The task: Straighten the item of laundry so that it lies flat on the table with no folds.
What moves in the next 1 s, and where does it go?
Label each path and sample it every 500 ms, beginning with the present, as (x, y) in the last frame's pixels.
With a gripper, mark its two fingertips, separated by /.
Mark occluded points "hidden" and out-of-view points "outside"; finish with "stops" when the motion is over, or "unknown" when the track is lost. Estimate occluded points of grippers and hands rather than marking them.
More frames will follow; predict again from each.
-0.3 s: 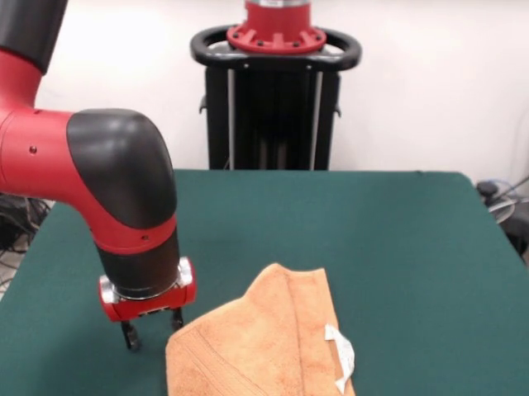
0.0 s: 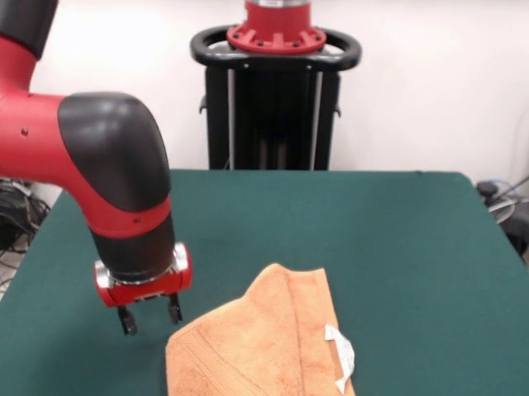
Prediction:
gripper: (175, 318)/(145, 327) (166, 295)/(136, 303) (169, 293)/(139, 301)

